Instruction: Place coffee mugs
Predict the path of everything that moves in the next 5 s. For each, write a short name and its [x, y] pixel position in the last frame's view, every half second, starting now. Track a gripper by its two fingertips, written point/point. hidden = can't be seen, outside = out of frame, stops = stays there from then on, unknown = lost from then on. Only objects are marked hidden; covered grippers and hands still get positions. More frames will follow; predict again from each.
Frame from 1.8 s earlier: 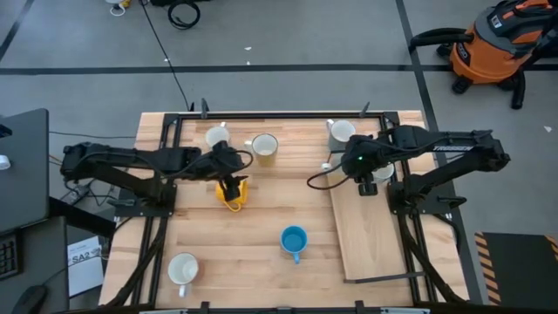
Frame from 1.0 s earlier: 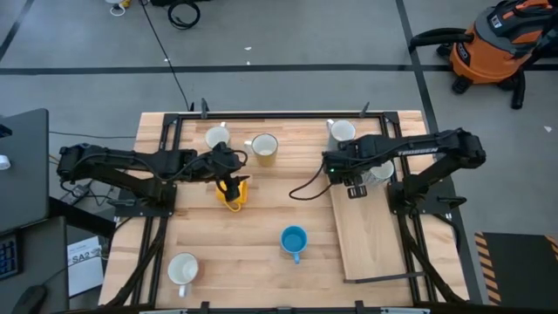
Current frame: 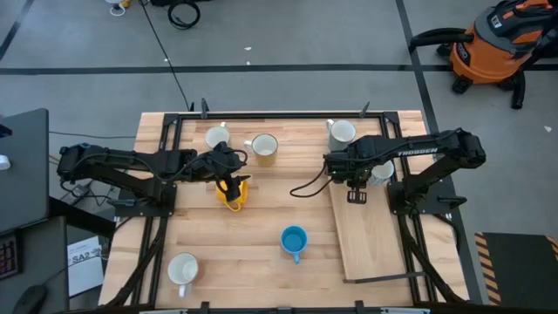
robot's right gripper: [354, 183]/[354, 182] [352, 181]/[353, 179] [352, 182]/[352, 177] [353, 183]/[353, 176] [353, 176]/[353, 168] [341, 162]/[342, 154] [317, 154]/[318, 146] [308, 176]/[308, 167] [301, 201]/[300, 193] [291, 223]/[290, 215] [292, 229]/[290, 222]

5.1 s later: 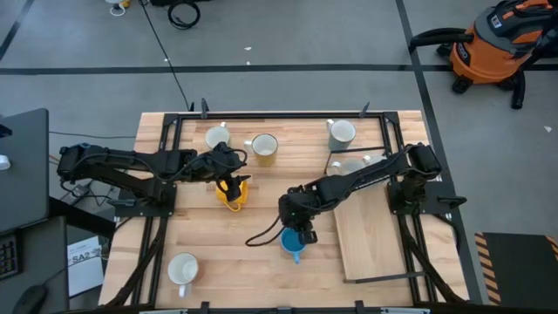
blue mug: [294, 242] [296, 239] [296, 226] [297, 212] [297, 202] stops
robot's right gripper: [293, 228]/[291, 221] [294, 224]/[294, 224] [296, 212]/[296, 212] [306, 191]/[306, 191] [305, 191]/[306, 190] [304, 192]/[307, 189] [303, 193]/[308, 188] [304, 193]/[308, 187] [297, 194]/[297, 186] [287, 196]/[283, 189] [290, 194]/[286, 188]

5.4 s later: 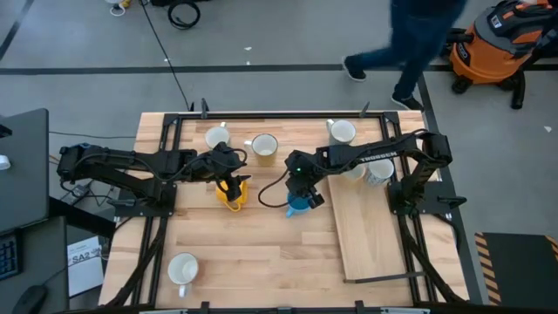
blue mug: [298, 202] [298, 202] [297, 205] [315, 212] [335, 218] [366, 213] [376, 203] [378, 198] stops
robot's right gripper: [293, 195]/[289, 188] [294, 193]/[292, 189] [294, 194]/[294, 194] [305, 206]/[305, 205] [346, 205]/[346, 204] [380, 205]/[381, 205] [390, 198]/[391, 197] [391, 193]/[392, 193] [391, 193]/[392, 192] [390, 194]/[395, 193] [389, 196]/[398, 193]

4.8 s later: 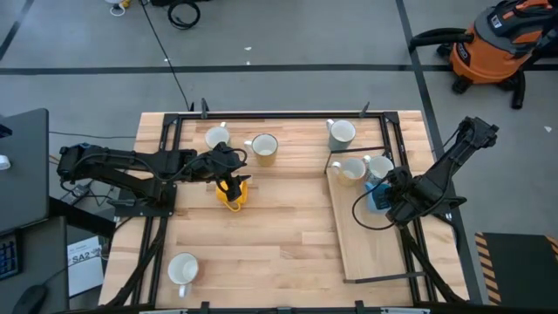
robot's left gripper: [247, 164]/[251, 176] [247, 164]/[251, 176] [247, 164]/[251, 176] [248, 165]/[254, 175] [256, 160]/[263, 169] [243, 175]/[253, 182] [240, 180]/[249, 186] [232, 180]/[241, 187] [231, 182]/[241, 189] [231, 185]/[240, 191] [227, 185]/[234, 191]
robot's right gripper: [389, 195]/[397, 193] [390, 196]/[398, 194] [389, 198]/[396, 196] [380, 193]/[386, 190] [370, 202]/[374, 197] [364, 211]/[366, 203] [361, 215]/[362, 207] [360, 216]/[361, 208] [357, 219]/[358, 211] stops

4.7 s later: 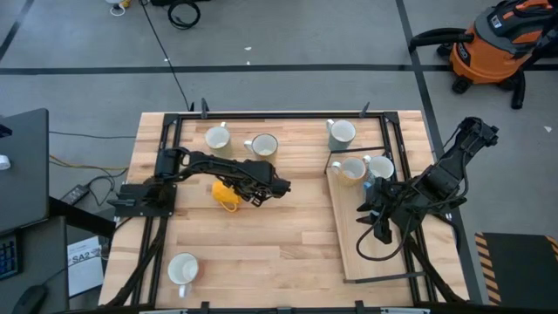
yellow mug: [228, 194] [236, 199] [245, 203] [256, 208] [278, 217] [295, 224] [297, 223] stops
robot's left gripper: [228, 185]/[237, 192] [228, 186]/[233, 189] [230, 188]/[231, 189] [267, 192]/[268, 194] [311, 215]/[311, 217] [305, 212]/[304, 214] [307, 215]/[306, 217] [312, 209]/[308, 216] [315, 202]/[311, 210] [291, 199]/[287, 208] [266, 200]/[265, 209]
robot's right gripper: [357, 220]/[358, 211] [357, 220]/[357, 211] [357, 220]/[357, 211] [357, 220]/[357, 211] [356, 222]/[355, 212] [352, 227]/[349, 217] [351, 229]/[348, 218] [351, 229]/[348, 218] [348, 229]/[346, 218] [330, 233]/[326, 223] [313, 233]/[309, 225]

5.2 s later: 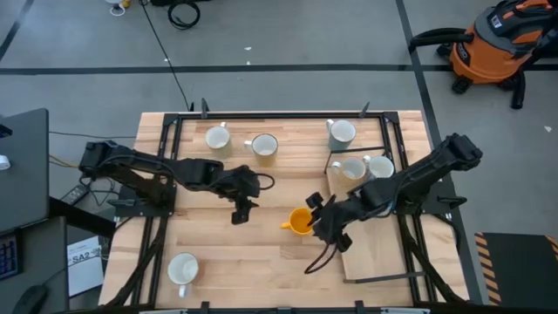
yellow mug: [301, 222] [301, 222] [304, 220] [306, 216] [309, 215] [333, 207] [351, 203] stops
robot's right gripper: [313, 235]/[308, 227] [317, 230]/[311, 223] [317, 227]/[311, 221] [314, 226]/[313, 225] [315, 226]/[314, 225] [341, 219]/[340, 217] [360, 216]/[359, 215] [360, 215]/[359, 214] stops

